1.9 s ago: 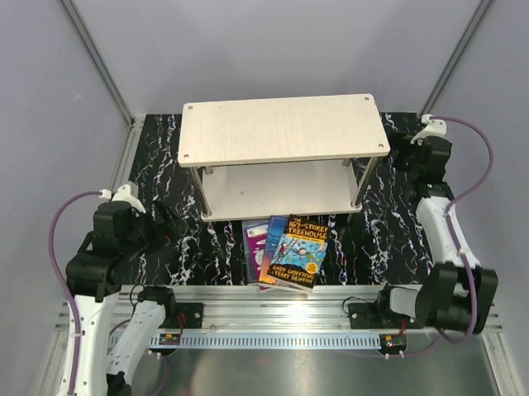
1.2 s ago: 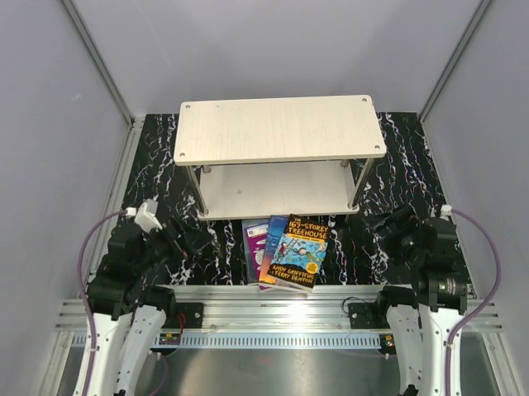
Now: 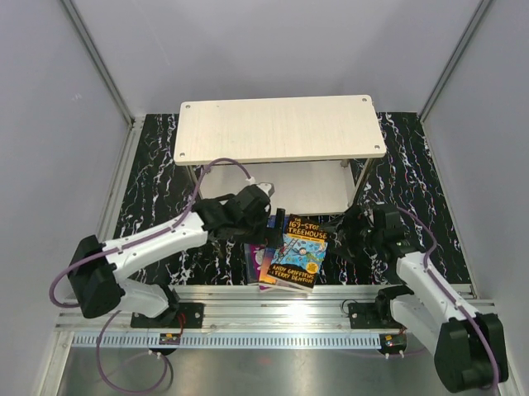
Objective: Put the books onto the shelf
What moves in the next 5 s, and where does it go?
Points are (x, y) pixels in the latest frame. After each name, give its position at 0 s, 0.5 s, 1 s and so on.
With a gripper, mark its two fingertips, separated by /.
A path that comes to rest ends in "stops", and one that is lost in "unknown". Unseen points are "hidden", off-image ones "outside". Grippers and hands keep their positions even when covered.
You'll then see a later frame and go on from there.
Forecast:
black and orange Treehouse book: (298, 252) (298, 253) (295, 257) (293, 260) (293, 262) (293, 262) (296, 264) (299, 266) (300, 267) (303, 262) (307, 246)
robot's left gripper: (255, 239)/(282, 244) (268, 248)/(295, 255) (274, 247)/(301, 255) (283, 246)/(311, 253) (268, 242)/(296, 251) (273, 249)/(300, 258) (280, 251)/(307, 261) (281, 251)/(308, 261) (283, 253)/(310, 263) (285, 254)/(313, 263) (259, 227)/(284, 230)
robot's right gripper: (319, 227)/(331, 249) (320, 223)/(327, 233) (320, 232)/(326, 242) (319, 233)/(325, 243) (318, 239)/(325, 249) (318, 240)/(325, 250) (321, 244)/(330, 255) (324, 250)/(337, 264) (321, 243)/(329, 253) (329, 243)/(330, 244) (335, 218)/(335, 218)

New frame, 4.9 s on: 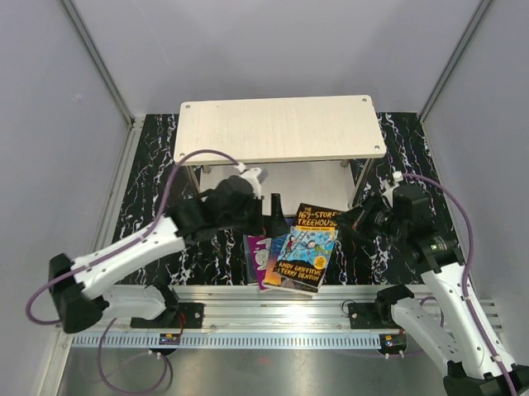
black and orange Treehouse book: (308, 247) (305, 245) (299, 245) (255, 226) (242, 204) (242, 198) (243, 195) (243, 192) (243, 191) (243, 188) (242, 179)
two-tier wooden shelf: (279, 154) (279, 154) (279, 154) (279, 154) (282, 149) (282, 147) (281, 145) stops
robot's left gripper: (264, 228)/(290, 231) (269, 244)/(287, 245) (282, 246)/(283, 246) (239, 233)/(242, 233) (229, 208)/(232, 207) (225, 201)/(230, 197) (222, 200)/(245, 187) (207, 218)/(222, 209) (241, 240)/(241, 240) (249, 224)/(249, 224) (237, 215)/(237, 215)
robot's right gripper: (334, 220)/(335, 221) (332, 219)/(332, 219) (328, 219)/(331, 226) (328, 218)/(340, 237) (328, 236)/(343, 254) (331, 247)/(345, 265) (329, 245)/(344, 264) (329, 245)/(343, 264) (331, 249)/(344, 266) (339, 264)/(353, 281) (340, 269)/(356, 287)

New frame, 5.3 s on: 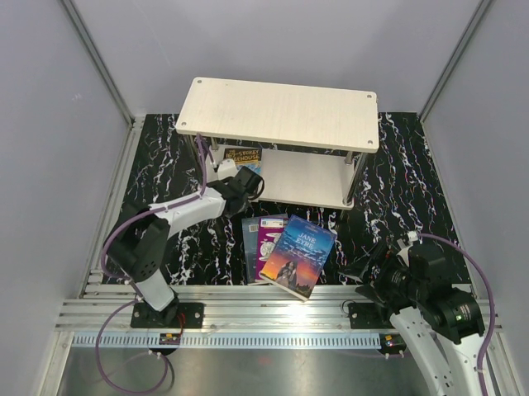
blue Jane Eyre book: (298, 257) (298, 257) (298, 257) (298, 257) (298, 257) (300, 257) (302, 257) (303, 252) (304, 245) (304, 237) (281, 224)
robot's left gripper: (236, 205)/(236, 205) (235, 201)/(235, 201) (221, 204)/(234, 198) (242, 229)/(267, 226) (261, 237)/(284, 238) (273, 249)/(296, 251) (276, 247)/(300, 249) (263, 234)/(284, 237) (273, 243)/(290, 247) (282, 245)/(285, 245) (242, 233)/(247, 232)
robot's right gripper: (340, 270)/(356, 288) (340, 271)/(356, 288) (339, 268)/(356, 286) (326, 262)/(341, 281) (316, 245)/(328, 265) (316, 240)/(322, 250) (322, 243)/(325, 247) (326, 230)/(329, 234) (326, 216)/(326, 221) (330, 222)/(329, 227) (333, 213)/(330, 233)

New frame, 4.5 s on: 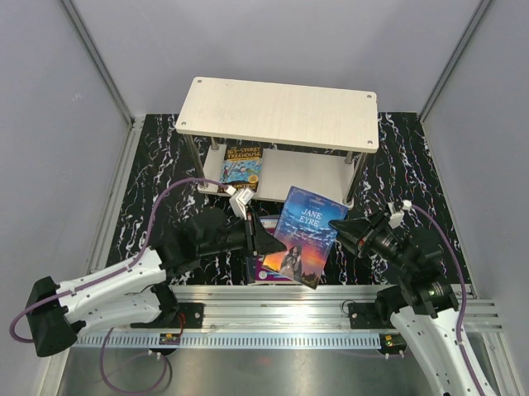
blue Jane Eyre book: (304, 237) (280, 223) (256, 209) (248, 194) (246, 186) (246, 181) (246, 181) (246, 181) (247, 179) (250, 173) (237, 164)
robot's left gripper: (282, 245)/(285, 246) (241, 232)/(246, 231) (242, 205)/(246, 204) (233, 189)/(236, 187) (228, 186)/(232, 182) (210, 189)/(226, 171) (217, 234)/(229, 215) (233, 229)/(243, 207) (244, 213)/(249, 195) (252, 196)/(253, 191) (237, 184)/(238, 178)
robot's right gripper: (330, 223)/(329, 227) (333, 214)/(330, 234) (335, 228)/(333, 248) (334, 236)/(335, 258) (333, 239)/(335, 262) (332, 238)/(333, 260) (329, 240)/(330, 261) (329, 247)/(333, 265) (321, 244)/(334, 258) (317, 240)/(332, 253) (316, 238)/(331, 251)

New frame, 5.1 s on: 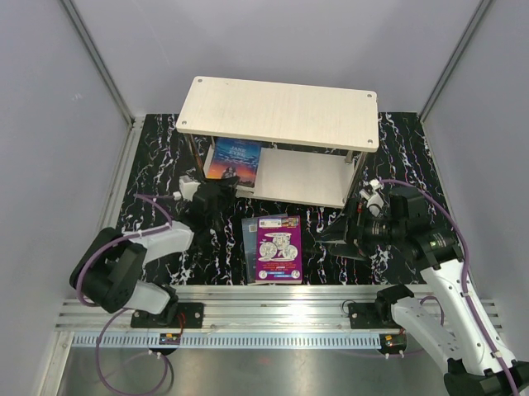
purple paperback book: (279, 250) (279, 250) (279, 250) (279, 250) (283, 250) (290, 249) (296, 249) (300, 241) (300, 226) (289, 201) (260, 149)
robot's left gripper: (236, 182)/(236, 177) (234, 175)/(235, 170) (233, 185)/(236, 161) (228, 189)/(241, 166) (250, 248)/(275, 238) (264, 249)/(290, 243) (275, 246)/(300, 240) (280, 231)/(303, 226) (288, 209)/(298, 206) (297, 193)/(301, 193) (243, 97)/(249, 98)
robot's right gripper: (316, 238)/(331, 251) (317, 236)/(331, 249) (319, 239)/(333, 252) (317, 244)/(331, 259) (308, 246)/(325, 262) (296, 246)/(311, 262) (305, 250)/(307, 252) (312, 242)/(315, 244) (311, 234)/(314, 236) (310, 224)/(312, 227) (316, 232)/(326, 238)

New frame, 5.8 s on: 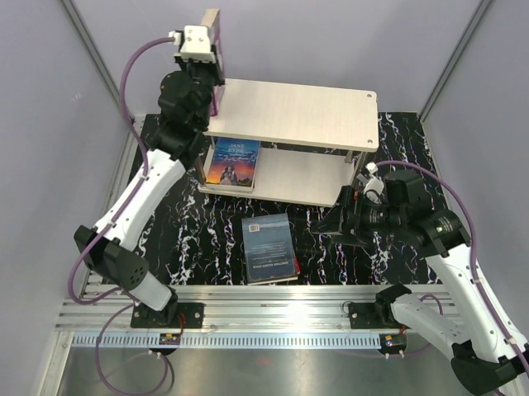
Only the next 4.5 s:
purple paperback book: (212, 63) (187, 71) (194, 71) (198, 71) (201, 70) stops
robot's left gripper: (204, 44)/(212, 45) (175, 56)/(184, 55) (187, 55)/(194, 55) (185, 52)/(193, 52) (187, 52)/(195, 53) (175, 54)/(205, 55) (173, 55)/(209, 56) (162, 63)/(198, 60) (165, 125)/(197, 124) (215, 223)/(237, 219)
robot's right gripper: (314, 229)/(333, 239) (307, 224)/(326, 235) (307, 224)/(325, 235) (306, 225)/(323, 236) (304, 225)/(321, 236) (303, 224)/(320, 236) (303, 224)/(320, 236) (303, 225)/(319, 238) (300, 225)/(315, 237) (297, 235)/(312, 249)

